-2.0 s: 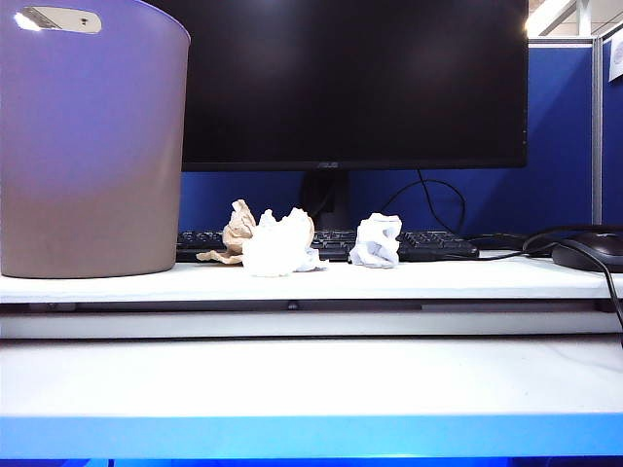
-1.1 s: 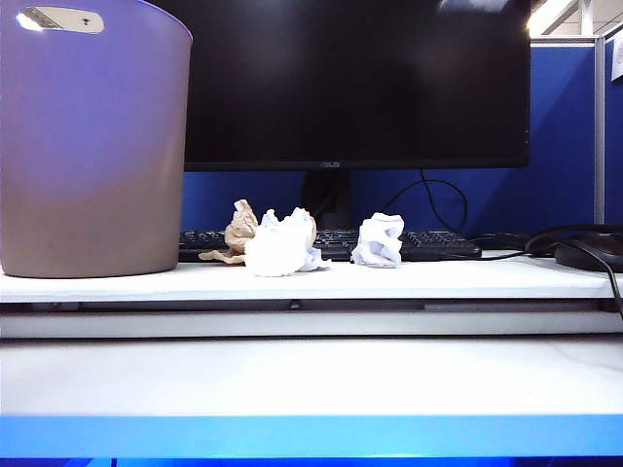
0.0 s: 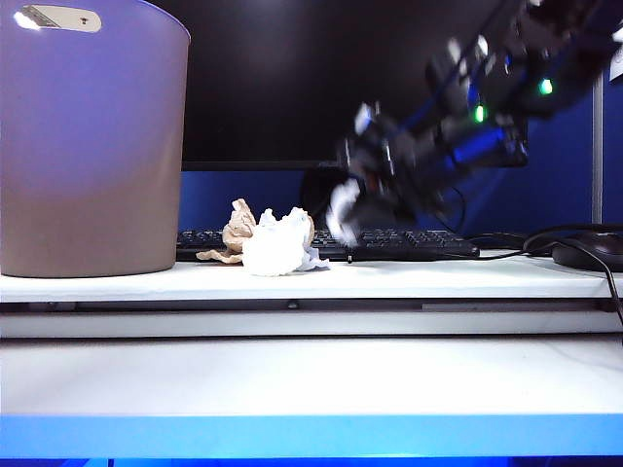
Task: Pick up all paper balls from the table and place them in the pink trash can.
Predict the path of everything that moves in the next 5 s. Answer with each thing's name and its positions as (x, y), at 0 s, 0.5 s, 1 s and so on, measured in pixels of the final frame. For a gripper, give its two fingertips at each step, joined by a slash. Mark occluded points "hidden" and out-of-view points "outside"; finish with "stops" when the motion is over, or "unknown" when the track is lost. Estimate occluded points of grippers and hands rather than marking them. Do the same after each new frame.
white crumpled paper ball: (347, 212) (218, 8) hidden hidden hidden hidden hidden hidden hidden hidden hidden
large white crumpled paper ball: (279, 244) (279, 244) (279, 244) (279, 244) (279, 244) (263, 242) (335, 110) hidden hidden hidden hidden
robot's left gripper: outside outside outside (278, 85)/(314, 52) (258, 217)/(325, 209) (279, 242)/(284, 242) (361, 96)/(364, 94) outside outside outside/(117, 2) outside/(116, 2)
robot's right gripper: (338, 224)/(342, 225) outside outside outside outside outside outside outside (343, 18)/(394, 55) (250, 209)/(306, 233) (233, 226)/(291, 236)

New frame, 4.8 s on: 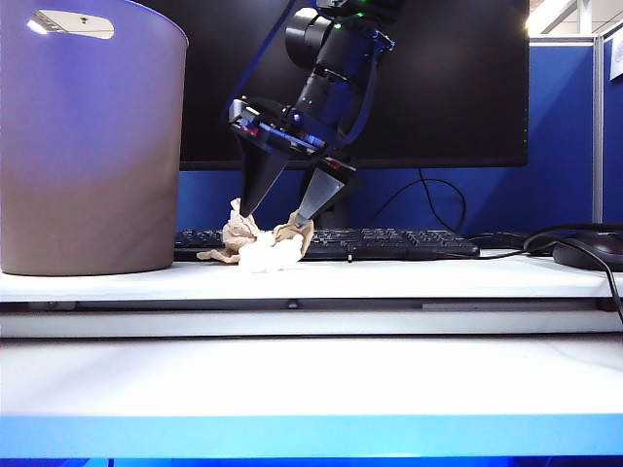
small white crumpled paper ball: (271, 253) (267, 241) (265, 233) hidden hidden hidden hidden hidden hidden hidden hidden
brown crumpled paper: (260, 238) (260, 238) (260, 238) (260, 238) (260, 238) (253, 239) (231, 239) (243, 104) hidden hidden hidden
robot's left gripper: outside/(116, 2) outside outside outside outside outside outside outside outside outside outside
robot's right gripper: (239, 214)/(295, 226) (239, 250)/(270, 255) (273, 124)/(275, 124) outside outside/(324, 13) (252, 201)/(305, 202) (268, 246)/(274, 246) (274, 70)/(276, 71) outside outside outside

